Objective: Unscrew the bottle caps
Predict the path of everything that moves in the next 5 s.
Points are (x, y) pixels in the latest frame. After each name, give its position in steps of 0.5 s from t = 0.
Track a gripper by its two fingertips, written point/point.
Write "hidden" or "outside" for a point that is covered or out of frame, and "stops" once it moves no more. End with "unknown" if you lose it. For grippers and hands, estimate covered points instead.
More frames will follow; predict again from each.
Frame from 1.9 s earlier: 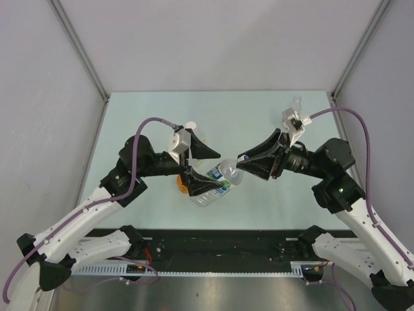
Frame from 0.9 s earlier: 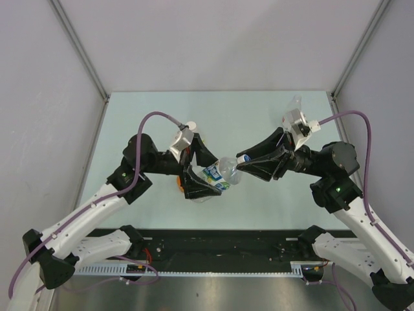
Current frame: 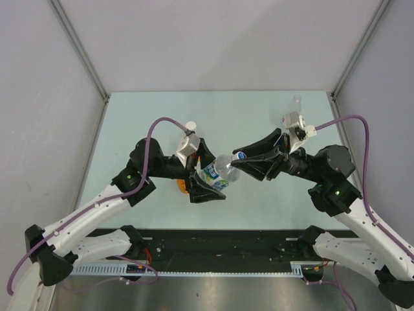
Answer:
clear bottle with blue-green label: (216, 175) (218, 172) (219, 171) (219, 171) (222, 166) (218, 153) stops
blue and white bottle cap: (239, 157) (240, 153) (240, 151) (239, 151) (242, 145) (234, 133) stops
robot's left gripper: (228, 171)/(226, 196) (228, 167)/(228, 191) (229, 166)/(229, 185) (228, 168)/(229, 185) (226, 162)/(233, 177) (213, 150)/(228, 162) stops
robot's right gripper: (232, 160)/(233, 152) (234, 156)/(236, 148) (232, 154)/(234, 146) (229, 163)/(235, 142) (262, 121)/(274, 111) (247, 125)/(260, 126) (233, 131)/(248, 132) (231, 133)/(241, 133) (230, 134)/(242, 134) (231, 133)/(243, 133) (236, 133)/(238, 133)

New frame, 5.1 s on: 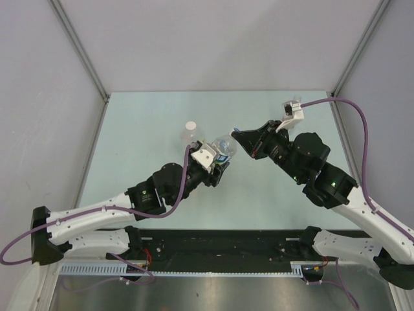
clear bottle with blue-green label: (219, 153) (220, 163) (223, 191) (222, 201) (222, 197) (223, 175) (222, 163) (220, 158) (219, 155) (220, 164) (222, 181)
blue and white bottle cap: (235, 132) (237, 141) (231, 169) (234, 179) (236, 175) (234, 154) (233, 142) (232, 138) (232, 135) (233, 143) (238, 162)
robot's left gripper: (214, 150)/(229, 162) (225, 158)/(234, 176) (236, 190)/(232, 210) (235, 201)/(226, 218) (234, 201)/(226, 218) (230, 171)/(232, 188) (219, 155)/(231, 169) (215, 151)/(229, 163) (216, 151)/(230, 164) (218, 155)/(230, 169) (231, 180)/(233, 199)
robot's right gripper: (236, 133)/(237, 133) (234, 142)/(236, 139) (230, 172)/(230, 166) (235, 181)/(234, 174) (239, 186)/(236, 172) (244, 154)/(255, 135) (230, 140)/(245, 135) (229, 136)/(243, 135) (228, 136)/(235, 135) (229, 140)/(235, 138) (235, 169)/(238, 161)

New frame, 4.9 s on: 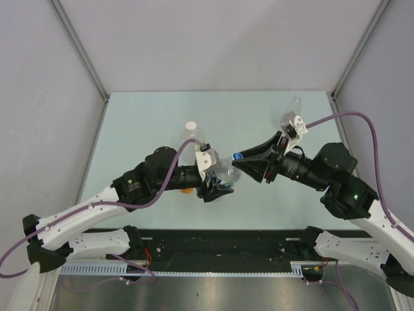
clear bottle with blue-green label: (223, 177) (221, 195) (220, 204) (220, 197) (224, 169) (224, 163) (224, 158) (224, 154) (225, 156) (222, 178) (222, 202)
blue and white bottle cap: (237, 157) (241, 177) (244, 188) (244, 182) (244, 151) (244, 144) (243, 138) (242, 133) (244, 136) (244, 158) (247, 186)
robot's left gripper: (229, 172)/(234, 190) (233, 197)/(228, 215) (231, 204)/(222, 221) (231, 197)/(224, 215) (228, 166)/(233, 184) (216, 146)/(231, 159) (219, 148)/(234, 161) (219, 148)/(234, 161) (221, 150)/(235, 165) (231, 173)/(234, 193) (234, 203)/(224, 220)
robot's right gripper: (234, 160)/(237, 153) (239, 184)/(239, 174) (247, 196)/(244, 185) (249, 194)/(245, 166) (251, 146)/(262, 129) (243, 129)/(258, 128) (241, 129)/(254, 129) (239, 131)/(247, 131) (242, 134)/(246, 133) (241, 160)/(242, 153) (245, 190)/(243, 181)

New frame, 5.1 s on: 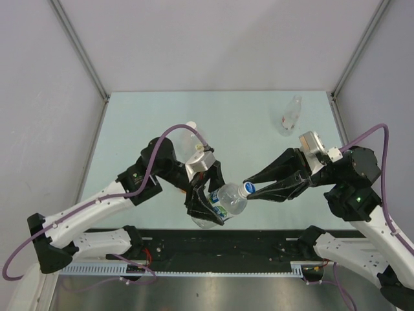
clear bottle with blue-green label: (222, 205) (221, 209) (222, 207) (222, 206) (224, 204) (226, 200) (222, 195) (217, 189) (212, 172) (209, 173) (206, 174)
blue and white bottle cap: (247, 189) (248, 192) (248, 192) (248, 191) (250, 189) (251, 185) (264, 148) (275, 116) hidden hidden hidden
robot's left gripper: (234, 205)/(224, 222) (234, 211)/(221, 225) (235, 209)/(223, 224) (235, 206)/(224, 223) (236, 204)/(226, 220) (237, 199)/(228, 216) (233, 198)/(226, 214) (227, 185)/(225, 204) (218, 167)/(223, 184) (212, 168)/(217, 185) (212, 168)/(218, 185)
robot's right gripper: (246, 192)/(243, 182) (248, 197)/(244, 188) (249, 196)/(245, 187) (249, 194)/(246, 185) (250, 192)/(247, 183) (252, 189)/(249, 180) (270, 187)/(268, 176) (273, 118)/(279, 117) (278, 147)/(284, 149) (270, 153)/(275, 155) (264, 154)/(269, 155)

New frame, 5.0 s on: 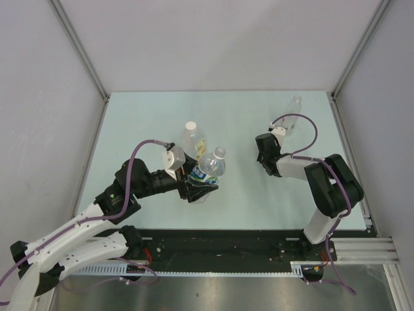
clear bottle with blue-green label: (206, 174) (207, 174) (207, 175) (215, 170) (221, 163) (223, 165) (224, 166) (230, 157) hidden hidden hidden
robot's left gripper: (212, 168)/(218, 185) (212, 169)/(218, 185) (212, 170)/(218, 186) (217, 167)/(225, 181) (225, 160)/(232, 175) (227, 163)/(234, 178) (226, 164)/(233, 179) (209, 150)/(225, 171) (168, 140)/(191, 158) (167, 153)/(189, 170) (170, 156)/(192, 172)
robot's right gripper: (264, 154)/(269, 156) (261, 152)/(268, 153) (255, 147)/(269, 151) (257, 113)/(272, 113) (229, 153)/(242, 145) (229, 148)/(242, 143) (233, 147)/(238, 145) (242, 140)/(248, 138) (267, 110)/(276, 110) (268, 103)/(276, 104) (261, 110)/(268, 110)

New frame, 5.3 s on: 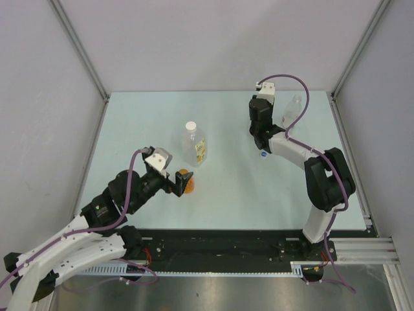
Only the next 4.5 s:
large clear bottle with yellow label and white cap: (194, 145) (194, 145) (194, 145) (194, 145) (194, 145) (194, 145) (194, 145) (201, 138) (219, 121) (222, 152)
robot's left gripper: (171, 156)/(193, 172) (172, 156)/(193, 172) (172, 156)/(194, 172) (150, 147)/(174, 150) (144, 158)/(166, 155) (144, 163)/(166, 160) (145, 163)/(167, 160) (145, 162)/(167, 160) (168, 133)/(186, 142) (201, 136)/(204, 157)
robot's right gripper: (260, 107)/(267, 107) (254, 108)/(269, 110) (249, 102)/(269, 104) (216, 97)/(238, 93) (186, 129)/(204, 122) (181, 131)/(198, 125) (190, 125)/(198, 122) (191, 126)/(201, 123) (227, 99)/(236, 97) (233, 133)/(237, 126)

